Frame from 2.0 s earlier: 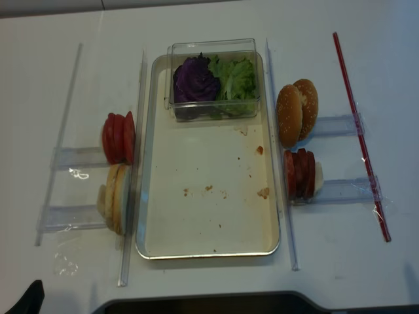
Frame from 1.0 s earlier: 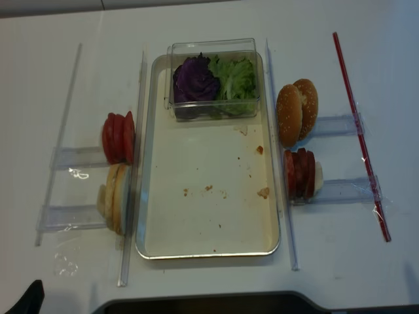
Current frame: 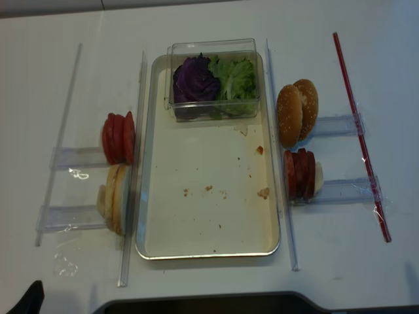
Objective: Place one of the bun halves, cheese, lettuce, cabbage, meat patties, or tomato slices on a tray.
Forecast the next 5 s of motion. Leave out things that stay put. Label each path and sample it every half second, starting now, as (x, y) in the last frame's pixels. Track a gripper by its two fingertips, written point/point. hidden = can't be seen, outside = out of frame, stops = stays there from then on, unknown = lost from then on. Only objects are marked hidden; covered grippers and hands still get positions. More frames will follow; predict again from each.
black gripper: (39, 281)/(0, 262) (56, 275)/(0, 251) (75, 263)/(18, 229) (89, 228)/(47, 198) (89, 196)/(55, 173) (112, 214)/(90, 181) (119, 198)/(99, 181) (123, 187)/(103, 178) (124, 181)/(107, 174) (129, 185)/(111, 179) (134, 189)/(115, 184)

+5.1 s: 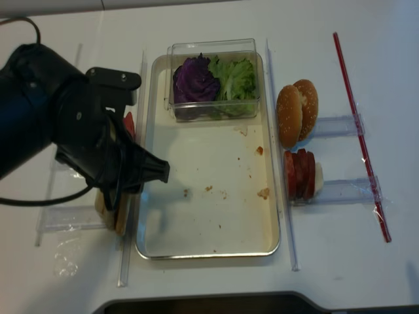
plain bun half: (123, 201) (120, 201) (119, 201) (118, 201) (118, 201) (120, 196) (122, 190) (139, 184) (159, 177) (185, 176) (202, 183)
plain bun half: (111, 198) (108, 198) (109, 198) (109, 198) (109, 198) (111, 195) (113, 192) (114, 185) (116, 179) stops
black gripper: (135, 190)/(116, 185) (125, 197)/(110, 192) (122, 197)/(111, 193) (120, 197)/(111, 193) (120, 197)/(111, 193) (120, 187)/(112, 184) (121, 175)/(113, 171) (136, 172)/(128, 169) (155, 167)/(146, 165) (180, 166)/(172, 166) (196, 174)/(188, 174)

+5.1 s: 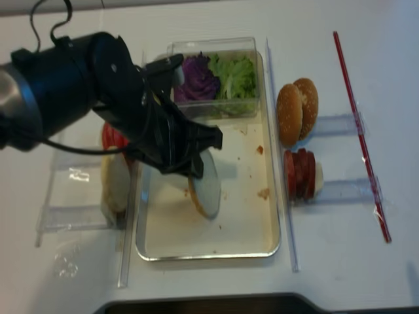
plain bun half: (204, 184) (211, 185) (213, 185) (219, 185) (218, 188) (218, 192) stops
black gripper: (198, 175)/(191, 175) (207, 177)/(199, 177) (204, 179)/(197, 182) (209, 179)/(203, 184) (210, 180)/(201, 187) (210, 186)/(194, 193) (210, 184)/(191, 189) (203, 182)/(184, 183) (171, 169)/(153, 168) (126, 164)/(107, 165) (78, 167)/(58, 168)

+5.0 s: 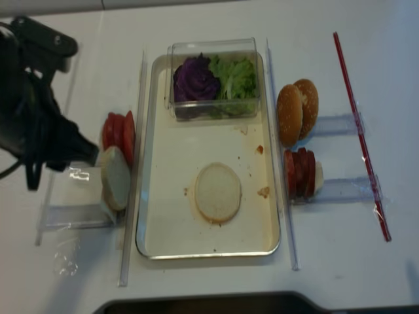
black gripper: (80, 164)/(60, 167) (55, 203)/(39, 171) (40, 246)/(6, 237) (33, 282)/(3, 270) (27, 288)/(0, 274) (27, 287)/(0, 272) (30, 286)/(0, 270) (33, 285)/(0, 267) (36, 284)/(0, 265) stops

